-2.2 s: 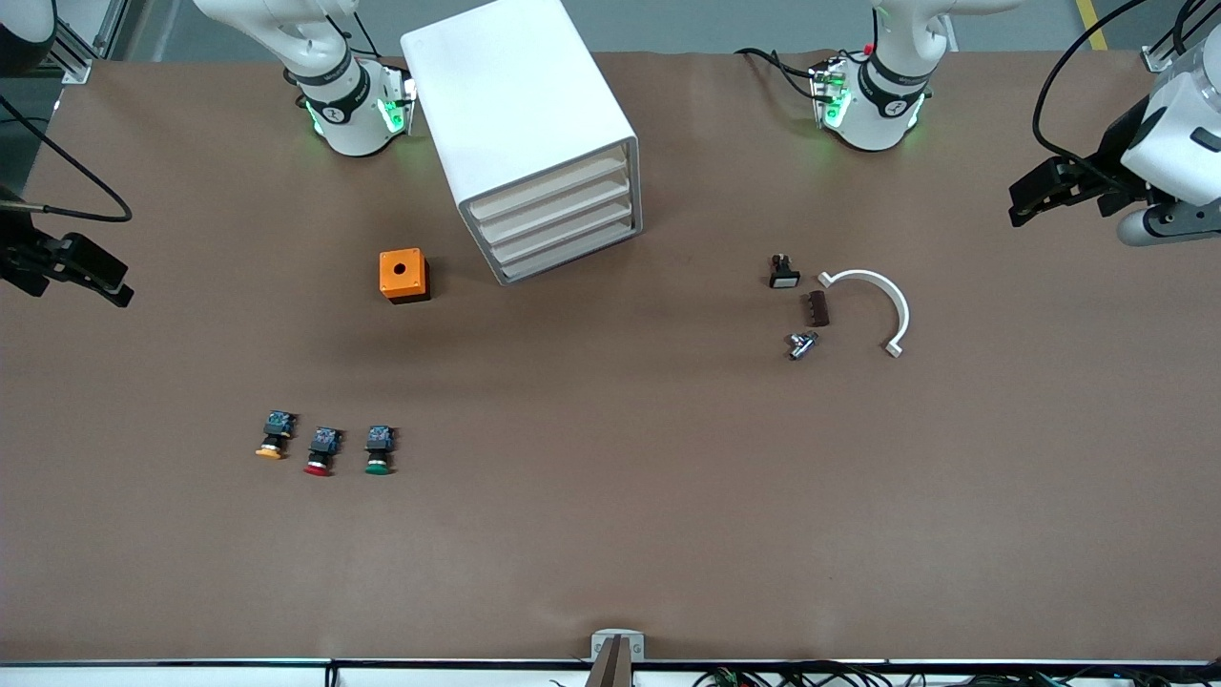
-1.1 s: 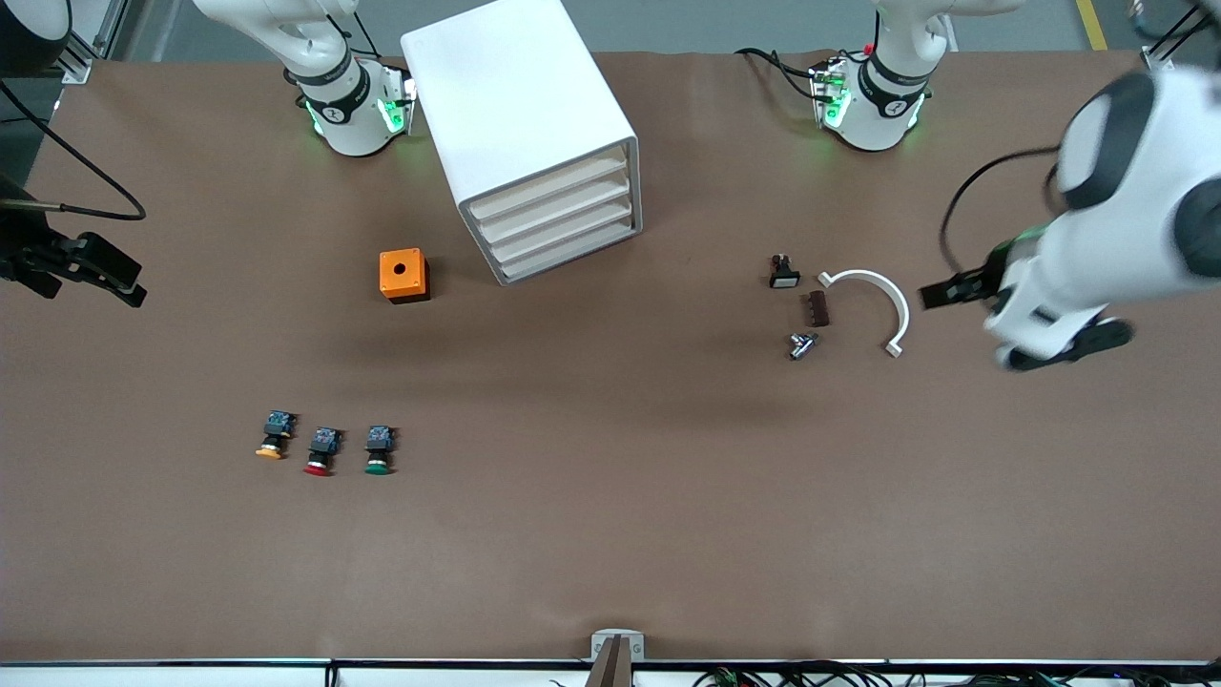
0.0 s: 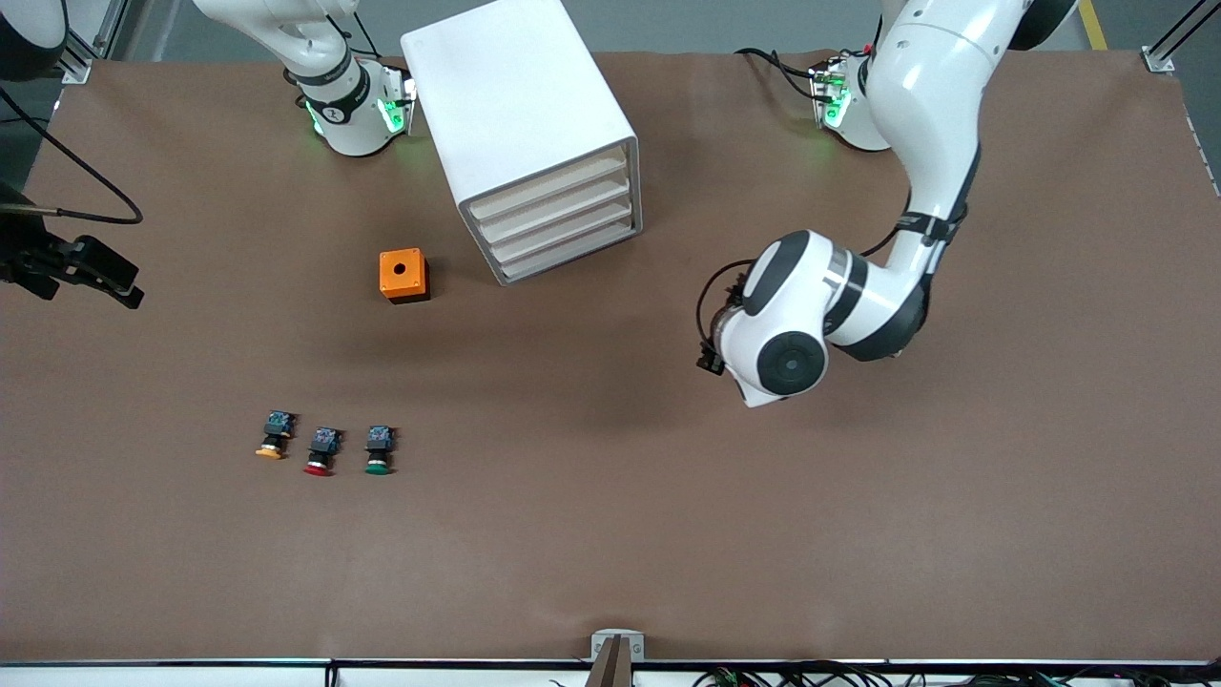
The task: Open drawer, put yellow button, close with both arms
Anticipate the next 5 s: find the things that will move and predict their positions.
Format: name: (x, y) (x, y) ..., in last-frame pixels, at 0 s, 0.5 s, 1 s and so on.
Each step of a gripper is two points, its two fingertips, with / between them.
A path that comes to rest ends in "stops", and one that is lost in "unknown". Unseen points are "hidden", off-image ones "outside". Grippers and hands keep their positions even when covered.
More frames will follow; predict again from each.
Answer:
yellow push button: (277, 433) (277, 433) (277, 433) (277, 433) (277, 433) (277, 433) (270, 444) (291, 407) (317, 360) (386, 309) (510, 257)
white drawer: (523, 115) (523, 115) (523, 115) (523, 115) (523, 115) (523, 115) (543, 166) (552, 187) (558, 200) stops
robot's left gripper: (704, 342)/(726, 292) (644, 317)/(647, 265) (609, 294)/(601, 249) (586, 226)/(580, 190) (568, 201)/(562, 178) (560, 185)/(558, 179) (577, 223)/(576, 217) (614, 280)/(611, 266) (648, 327)/(640, 285) (704, 363)/(699, 310) (781, 389)/(786, 330)
robot's right gripper: (57, 294)/(136, 302) (123, 347)/(193, 354) (202, 407)/(260, 413) (235, 425)/(286, 429) (249, 425)/(296, 428) (263, 427)/(287, 428) (262, 433)/(283, 434) (239, 432)/(261, 434) (292, 364)/(314, 373) (394, 285)/(410, 306) (517, 239)/(527, 262)

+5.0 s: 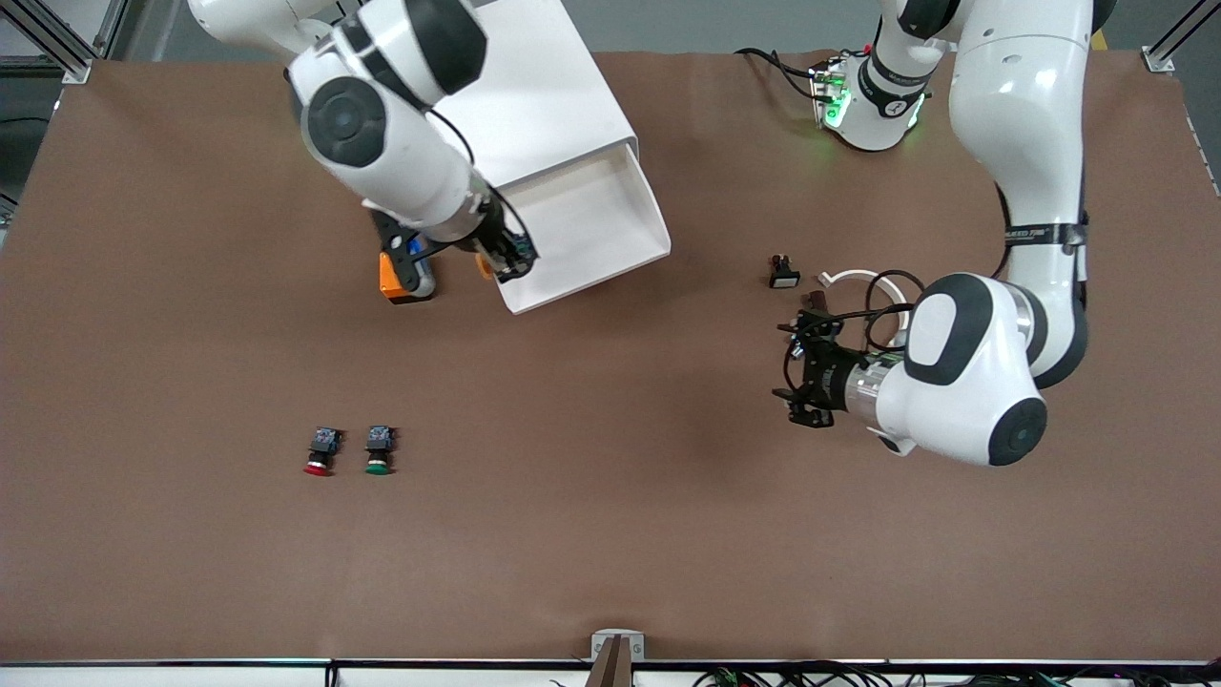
yellow push button: (506, 258) (563, 254) (571, 262) (572, 263) (572, 263) (572, 263) hidden hidden hidden hidden hidden
white drawer: (561, 208) (561, 208) (561, 208) (561, 208) (561, 208) (561, 208) (548, 175) (533, 139) (523, 115) stops
robot's left gripper: (775, 388)/(779, 329) (844, 400)/(863, 340) (835, 413)/(860, 355) (796, 426)/(838, 379) (699, 399)/(751, 367) (614, 342)/(668, 324) (563, 292)/(616, 278) (529, 246)/(580, 230) (520, 228)/(570, 212) (520, 219)/(570, 202) (561, 275)/(611, 251)
robot's right gripper: (509, 241)/(520, 264) (570, 242)/(578, 264) (572, 244)/(584, 284) (480, 272)/(509, 323) (289, 312)/(346, 341) (148, 323)/(215, 335) (44, 322)/(123, 318) (23, 293)/(107, 287) (34, 286)/(117, 280) stops

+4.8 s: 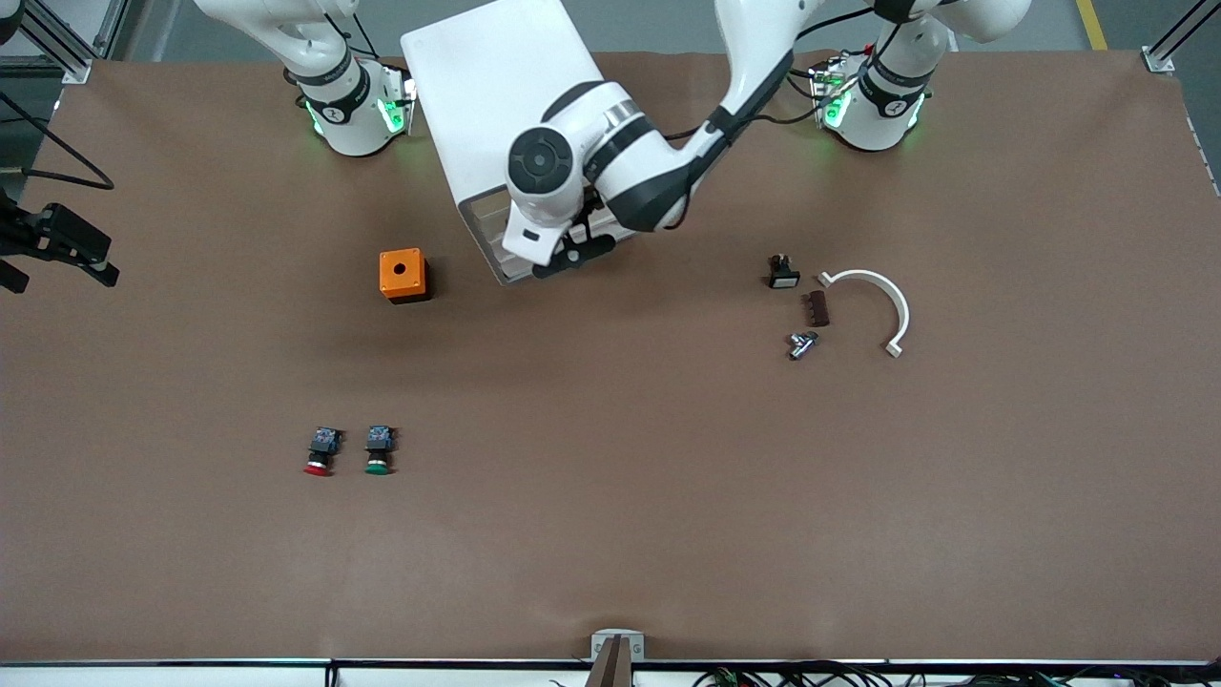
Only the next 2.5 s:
robot's left gripper: (532, 235)/(581, 215) (655, 340)/(707, 309) (826, 366)/(887, 330) (983, 317)/(1060, 288) (1049, 248)/(1131, 227) (1056, 215)/(1139, 200)

